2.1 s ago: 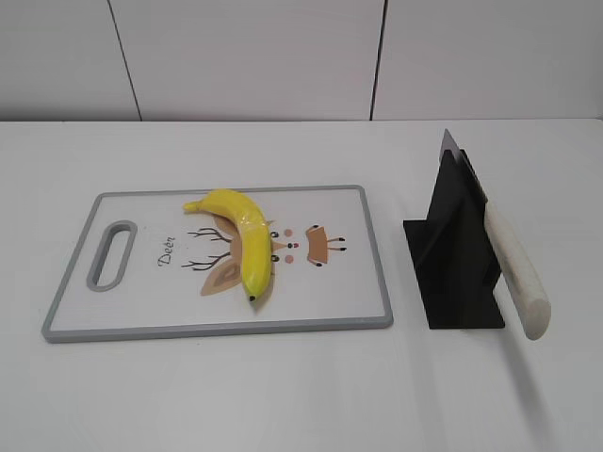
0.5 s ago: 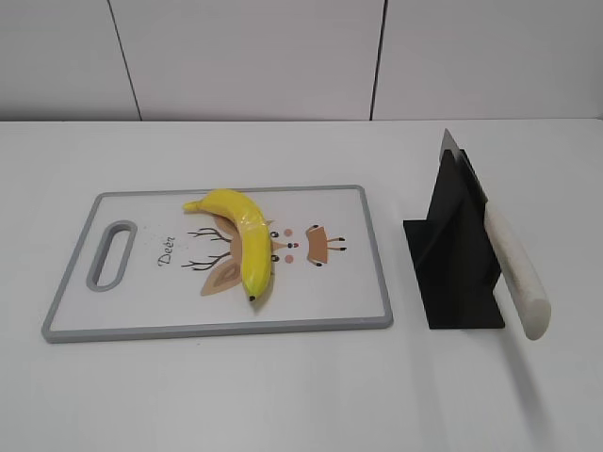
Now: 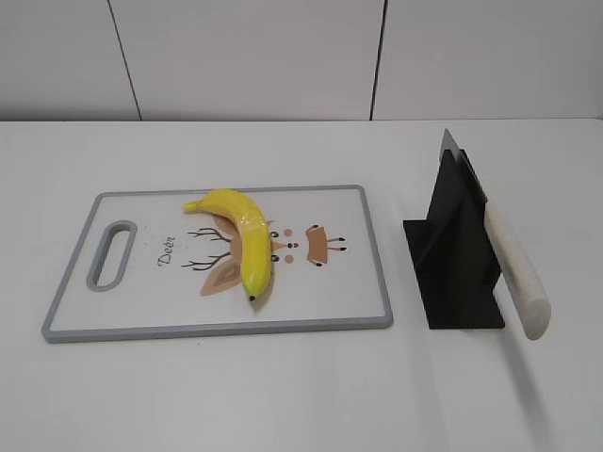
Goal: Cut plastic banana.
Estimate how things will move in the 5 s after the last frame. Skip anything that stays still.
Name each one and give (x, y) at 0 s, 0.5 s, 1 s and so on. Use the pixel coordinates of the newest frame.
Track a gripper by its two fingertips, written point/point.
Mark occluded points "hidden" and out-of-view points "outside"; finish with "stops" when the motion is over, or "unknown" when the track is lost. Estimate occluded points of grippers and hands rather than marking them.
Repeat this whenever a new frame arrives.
knife with white handle: (497, 237) (497, 237) (497, 237) (497, 237) (497, 237) (497, 237) (497, 237) (498, 238) (499, 222) (501, 183) (478, 113)
robot's right gripper: outside outside outside outside outside (579, 262)/outside (477, 287)/(532, 280) (490, 304)/(515, 302) (498, 293)/(520, 293) (512, 221)/(534, 221) (506, 155)/(526, 151)

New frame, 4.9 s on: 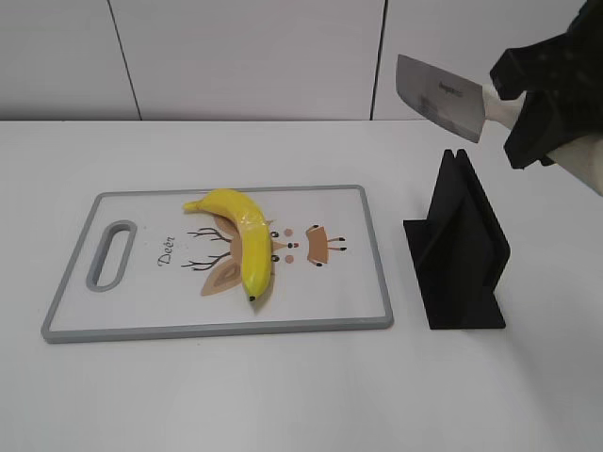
knife with white handle: (497, 119) (417, 95) (348, 79) (288, 115) (259, 136) (251, 148) (255, 142) (268, 159) (280, 211) (280, 206) (285, 143)
robot's left gripper: outside outside outside outside/(14, 11) (158, 99)/(160, 141) (196, 157)/(194, 185) (196, 170)/(196, 170) (202, 172)/(202, 173) (227, 238)/(227, 239) (228, 235)/(228, 235) (214, 173)/(214, 173)
robot's right gripper: (513, 159)/(535, 157) (477, 131)/(488, 118) (427, 102)/(431, 88) (376, 117)/(372, 103) (357, 136)/(353, 123) (349, 152)/(345, 141) (350, 148)/(346, 136) (358, 185)/(356, 175) (359, 241)/(357, 232) (363, 223)/(361, 213) (371, 160)/(369, 148)

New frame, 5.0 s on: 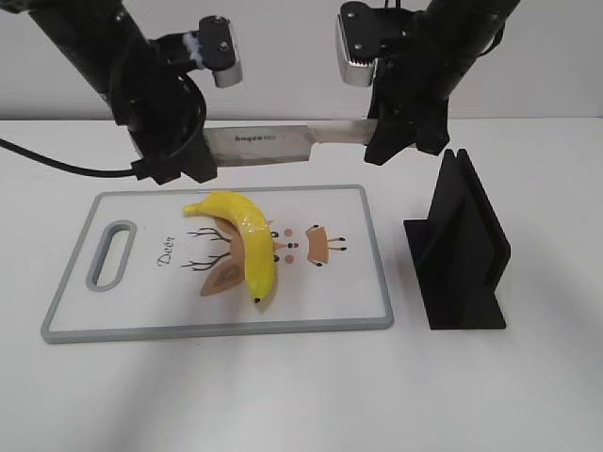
knife with white handle: (285, 143) (293, 141) (300, 138) (318, 95) (364, 78) (403, 102) (458, 146) (500, 176) (543, 179) (531, 182) (512, 206)
robot's left gripper: (214, 173)/(214, 173) (210, 154)/(209, 180) (192, 101)/(201, 154) (13, 85)/(63, 111) outside outside outside outside stops
robot's right gripper: (371, 160)/(369, 148) (380, 160)/(378, 149) (382, 157)/(380, 145) (396, 128)/(399, 117) (411, 97)/(422, 91) (429, 135)/(444, 132) (481, 207)/(499, 205) (535, 261)/(555, 260) (580, 267)/(601, 269) (544, 244)/(565, 245) (513, 262)/(532, 263)

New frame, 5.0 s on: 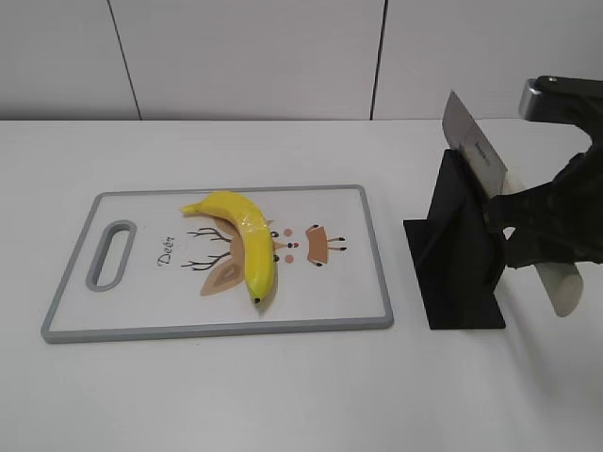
knife with white handle: (513, 204) (507, 221) (497, 239) stops
robot's right gripper: (513, 261)/(533, 262) (512, 275)/(531, 276) (476, 279)/(538, 282) (490, 213)/(563, 204) outside outside stops

